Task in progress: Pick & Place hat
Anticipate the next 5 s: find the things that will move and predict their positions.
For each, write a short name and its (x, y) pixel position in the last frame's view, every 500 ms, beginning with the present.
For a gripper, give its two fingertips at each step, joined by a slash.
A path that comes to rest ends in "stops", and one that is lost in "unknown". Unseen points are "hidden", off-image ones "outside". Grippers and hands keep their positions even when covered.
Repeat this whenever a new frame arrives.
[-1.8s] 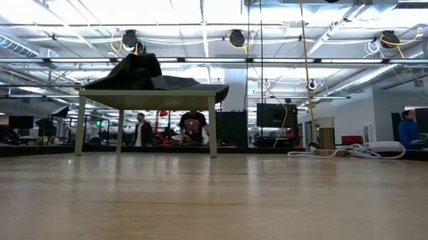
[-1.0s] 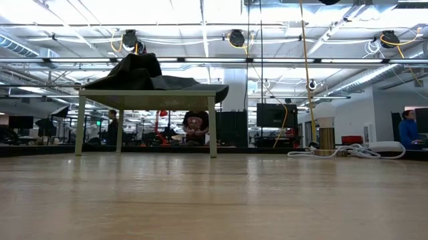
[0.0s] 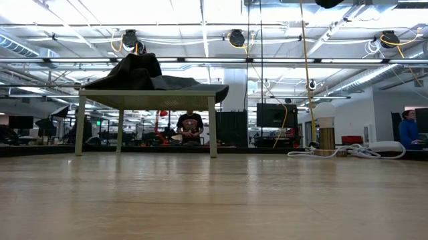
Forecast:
gray baseball cap: hidden hidden hidden (204, 15) (193, 34) (188, 48) (189, 65) (189, 73) (188, 78) stops
robot's right gripper: outside outside outside outside (223, 18)/(223, 18) (218, 34)/(218, 34) (220, 54)/(220, 54) (220, 64)/(220, 65) (218, 68)/(218, 69) (217, 65)/(219, 76) (218, 67)/(221, 77)

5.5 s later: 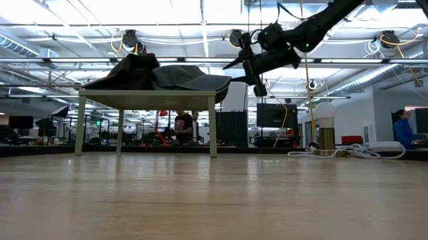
robot's left gripper: outside outside outside outside outside outside (123, 1)/outside (123, 15)/(117, 4) (117, 32)/(110, 22) (116, 37)/(111, 28) (105, 38)/(98, 29)
robot's right gripper: (223, 69)/(226, 79) (252, 68)/(258, 77) (283, 58)/(290, 64) (276, 33)/(281, 41) (265, 7)/(267, 15) (281, 41)/(283, 47) (299, 49)/(299, 56) (309, 72)/(309, 78) (311, 91)/(312, 96) (314, 80)/(317, 85) (322, 87)/(323, 91)

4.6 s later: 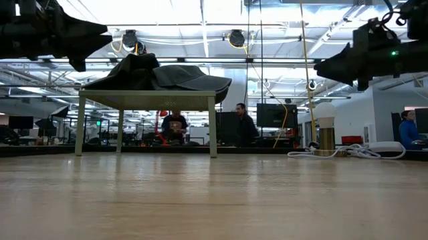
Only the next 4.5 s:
robot's left gripper: (113, 37)/(108, 28) (102, 37)/(96, 28) (104, 39)/(97, 30) (106, 45)/(99, 35) stops
robot's right gripper: (315, 80)/(318, 84) (325, 91)/(327, 94) (325, 87)/(328, 90) (322, 66)/(325, 71) (322, 73)/(325, 78) stops

